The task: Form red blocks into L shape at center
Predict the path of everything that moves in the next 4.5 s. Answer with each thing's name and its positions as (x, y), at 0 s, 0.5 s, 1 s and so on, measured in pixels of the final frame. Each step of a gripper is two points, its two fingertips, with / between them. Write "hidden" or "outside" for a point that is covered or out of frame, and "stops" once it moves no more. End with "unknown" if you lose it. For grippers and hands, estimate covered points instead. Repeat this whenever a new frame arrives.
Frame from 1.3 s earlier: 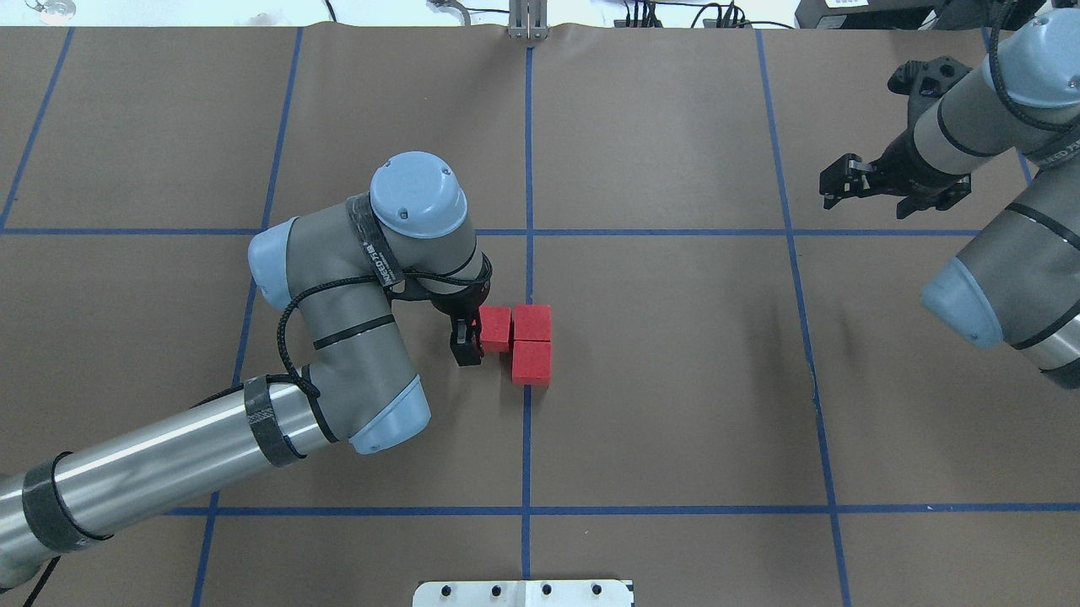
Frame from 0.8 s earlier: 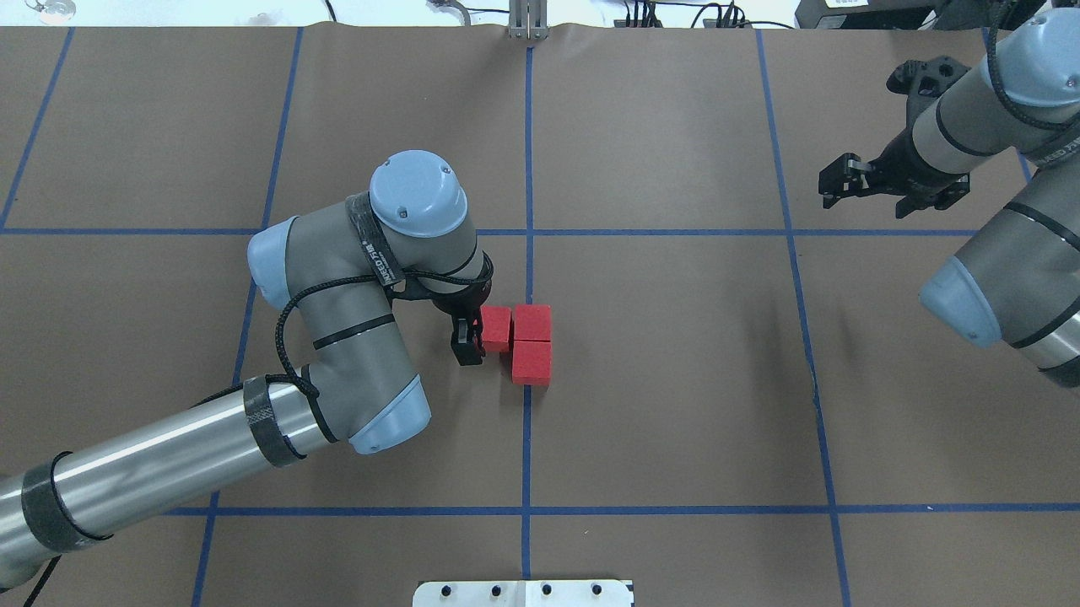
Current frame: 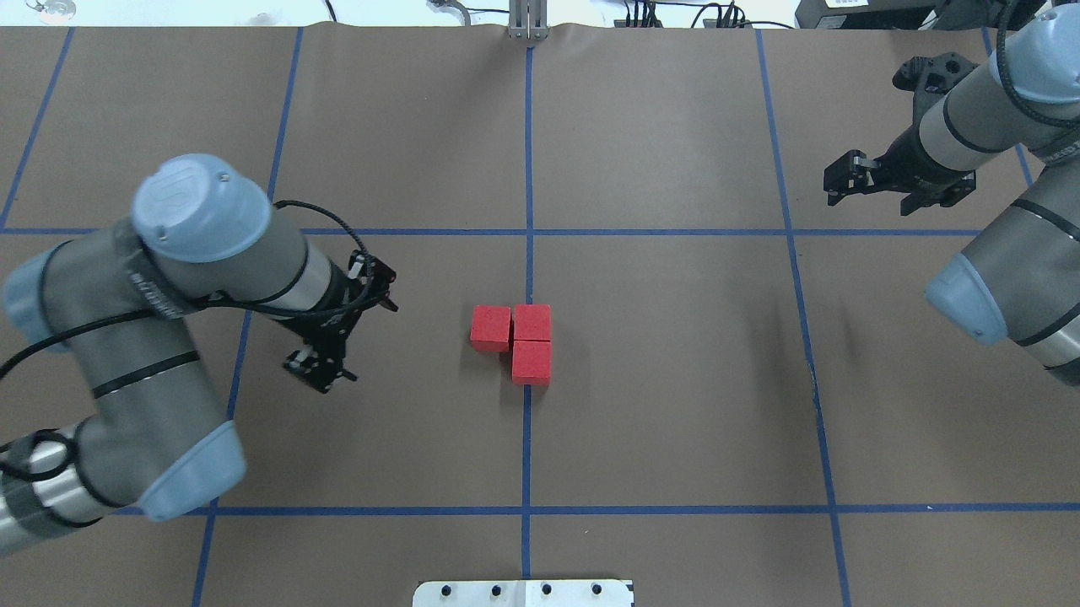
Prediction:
robot's left gripper: (357, 372)/(393, 310) (140, 337)/(209, 299) outside/(16, 246) outside outside outside outside outside stops
robot's right gripper: (834, 199)/(902, 208) (896, 160)/(965, 171) (1047, 137)/outside outside outside (1067, 186)/outside stops

